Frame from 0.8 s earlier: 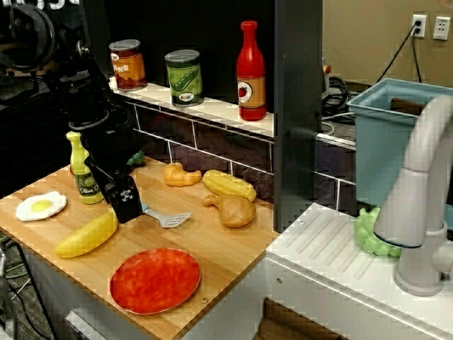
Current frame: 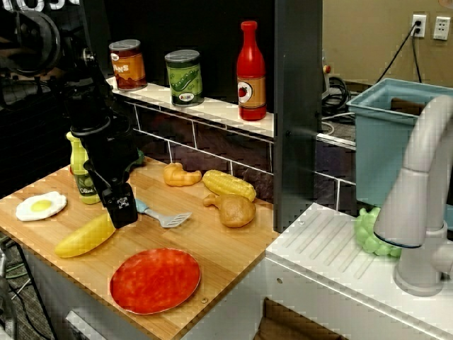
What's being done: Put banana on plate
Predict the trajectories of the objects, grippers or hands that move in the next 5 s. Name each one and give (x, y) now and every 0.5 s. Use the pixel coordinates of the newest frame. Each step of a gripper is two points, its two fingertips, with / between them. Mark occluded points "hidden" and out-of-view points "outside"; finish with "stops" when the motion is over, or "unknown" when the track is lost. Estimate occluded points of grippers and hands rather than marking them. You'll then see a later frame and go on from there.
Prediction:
yellow banana: (89, 235) (89, 235) (89, 235) (89, 235) (89, 235) (89, 235) (89, 235) (89, 235) (90, 235) (95, 241) (105, 251)
black robot gripper: (126, 225)/(108, 206) (122, 220)/(103, 203) (115, 210)/(90, 198) (115, 217)/(92, 207) (100, 223)/(78, 212) (90, 230)/(68, 220) (99, 235)/(75, 225) (110, 243)/(82, 228) (112, 246)/(87, 227) (118, 253)/(94, 233) (128, 264)/(104, 243)

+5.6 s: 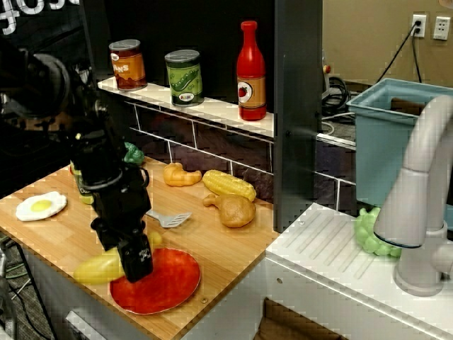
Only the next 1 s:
yellow banana: (116, 263) (127, 283) (129, 286)
black robot gripper: (139, 278)/(115, 255) (145, 287)/(122, 270) (146, 290)/(122, 271)

